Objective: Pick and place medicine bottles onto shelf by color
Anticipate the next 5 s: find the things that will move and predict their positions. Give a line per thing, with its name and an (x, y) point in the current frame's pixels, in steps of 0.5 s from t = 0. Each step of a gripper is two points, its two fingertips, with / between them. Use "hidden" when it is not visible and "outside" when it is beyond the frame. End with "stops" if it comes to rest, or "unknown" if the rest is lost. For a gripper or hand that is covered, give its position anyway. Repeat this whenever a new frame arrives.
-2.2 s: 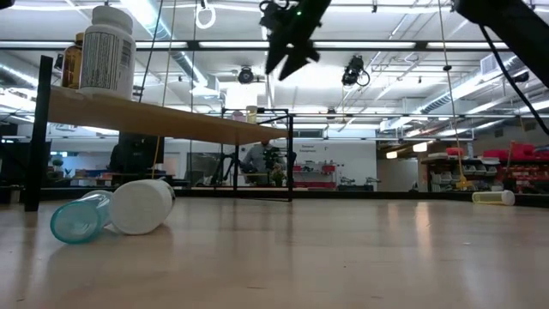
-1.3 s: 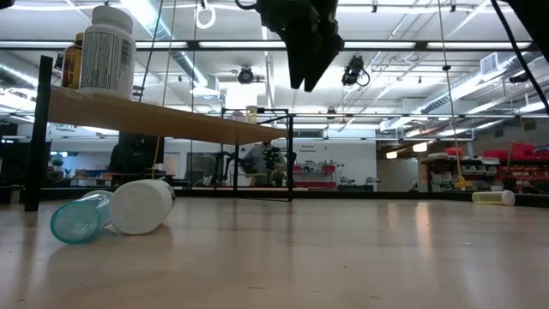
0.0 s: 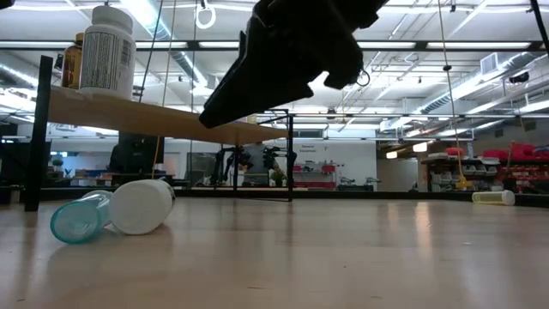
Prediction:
small white medicine bottle: (142, 206) (142, 206) (142, 206) (142, 206) (142, 206) (140, 207) (250, 203) (412, 201) (490, 204) (519, 205) (547, 207)
robot's right gripper: (208, 123)/(210, 111) (179, 199)/(173, 162) (149, 172)/(149, 140) (107, 126)/(122, 121) (122, 146)/(137, 150) (85, 200)/(107, 192) (197, 210)/(199, 197) (297, 125)/(293, 120) (513, 177)/(468, 170) outside/(536, 193) outside/(540, 193)

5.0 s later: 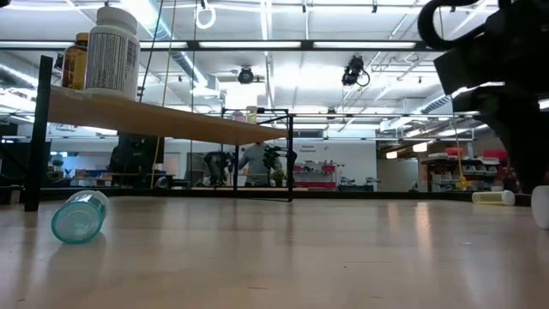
small white medicine bottle: (547, 207) (547, 207) (543, 205) (427, 154) (262, 86) (233, 79) (254, 91) (270, 102) (265, 108) stops
robot's right gripper: outside/(540, 193) outside outside (436, 174)/(423, 169) (213, 66)/(224, 73) (236, 57)/(246, 65) (263, 79)/(272, 84) (258, 89)/(267, 93) (255, 96)/(264, 99) (257, 100)/(265, 103) (259, 100)/(267, 104)

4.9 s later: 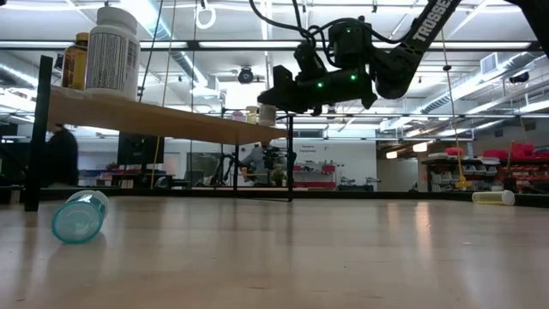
robot's right gripper: (258, 100)/(266, 104) (258, 100)/(266, 104) (257, 103)/(266, 107) (258, 104)/(269, 109) (258, 103)/(269, 108) (256, 96)/(270, 102) (251, 82)/(266, 89) (243, 64)/(261, 69) (229, 69)/(245, 79) (228, 75)/(242, 95) (155, 108)/(186, 131)

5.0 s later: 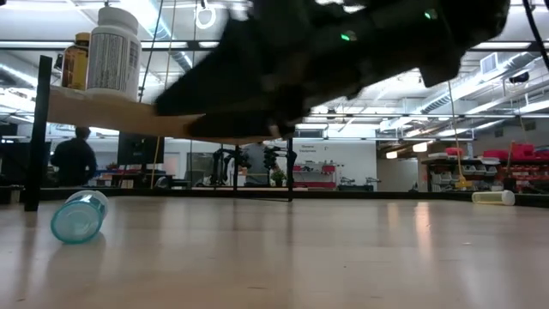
teal pill bottle with white cap: (81, 216) (81, 216) (87, 215) (93, 215) (99, 214) (106, 213) (113, 212) (121, 211) (130, 210) (123, 211) (124, 210)
robot's right gripper: (155, 108)/(186, 131) (1, 166)/(95, 180) (60, 200)/(137, 204) (71, 208)/(138, 206) (58, 213)/(123, 216) (66, 212)/(127, 211) (70, 206)/(126, 205) (85, 212)/(135, 208) (98, 215)/(131, 210) (81, 199)/(113, 199) (93, 216)/(123, 214)

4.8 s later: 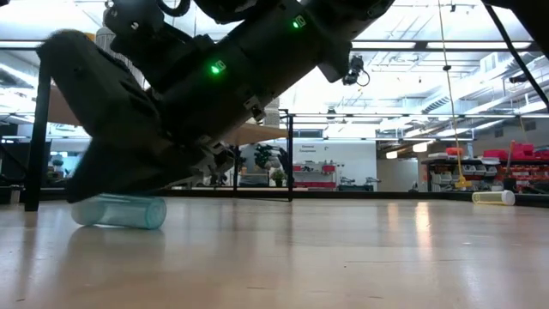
teal pill bottle with white cap: (118, 211) (126, 210) (126, 210) (125, 210) (125, 210) (125, 210) (123, 210) (116, 205) (89, 176) (63, 133) (58, 63)
robot's right gripper: (76, 196)/(108, 197) (95, 216)/(125, 213) (97, 214)/(126, 211) (95, 214)/(124, 212) (98, 215)/(122, 212) (98, 216)/(121, 214) (97, 217)/(120, 214) (88, 208)/(113, 207) (71, 192)/(97, 194) (26, 129)/(59, 140) (24, 53)/(57, 73)

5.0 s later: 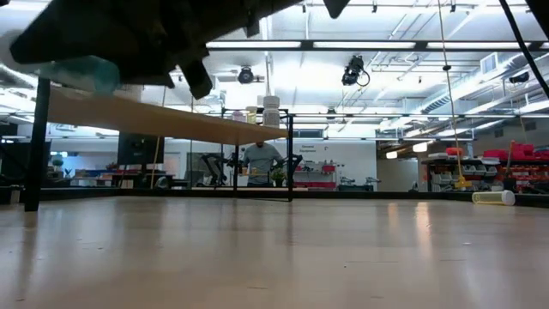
teal pill bottle with white cap: (58, 64) (49, 46) (42, 33) hidden hidden hidden hidden hidden hidden hidden hidden
robot's right gripper: (24, 55)/(57, 75) (10, 26)/(46, 51) (3, 14)/(40, 40) outside outside outside outside outside outside outside outside

